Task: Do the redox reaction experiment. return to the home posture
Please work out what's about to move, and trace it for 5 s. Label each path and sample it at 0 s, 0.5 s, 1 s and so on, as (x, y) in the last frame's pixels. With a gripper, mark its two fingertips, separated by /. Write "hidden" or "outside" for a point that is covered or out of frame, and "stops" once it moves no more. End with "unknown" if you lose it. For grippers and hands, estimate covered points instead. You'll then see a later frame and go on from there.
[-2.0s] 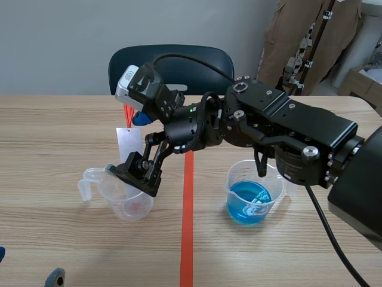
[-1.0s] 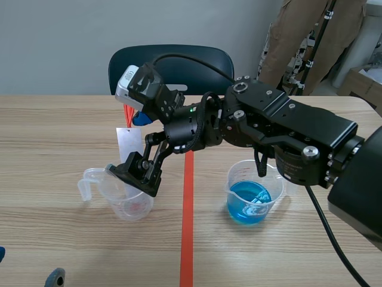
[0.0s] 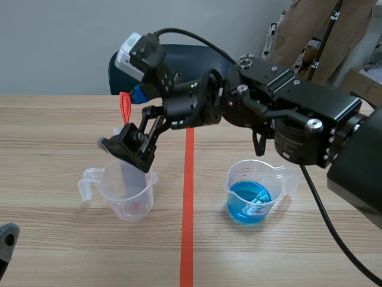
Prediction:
robot's left gripper: outside outside outside/(4, 204) outside outside outside outside outside/(14, 197) outside/(21, 194) stops
robot's right gripper: (106, 138)/(134, 99) (123, 57)/(155, 36) (242, 16)/(266, 9) (302, 50)/(325, 42) (314, 78)/(336, 70) (360, 57)/outside (326, 85)/(353, 85) (321, 67)/(365, 42) (270, 99)/(315, 61) (261, 120)/(322, 73) (290, 98)/(362, 51)

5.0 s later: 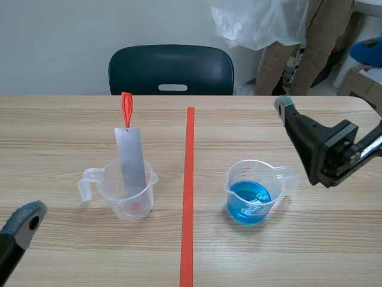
robot's right gripper: (290, 98)/(362, 51) (285, 95)/(352, 44) (286, 96)/(352, 44) (288, 119)/(349, 70) (299, 136)/(362, 92) (307, 132)/(373, 87) (309, 146)/(374, 100) (309, 146)/(375, 100) (320, 140)/outside (330, 144)/outside (325, 170)/outside

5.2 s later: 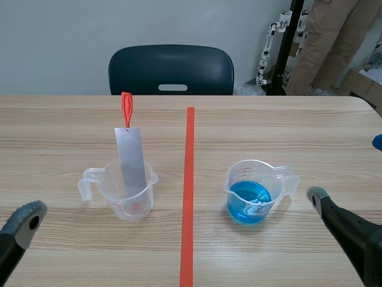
robot's right gripper: (323, 189)/outside (314, 195)/(377, 147) (315, 193)/(379, 144) (315, 193)/(379, 145) (321, 190)/outside (323, 191)/outside (323, 197)/outside stops

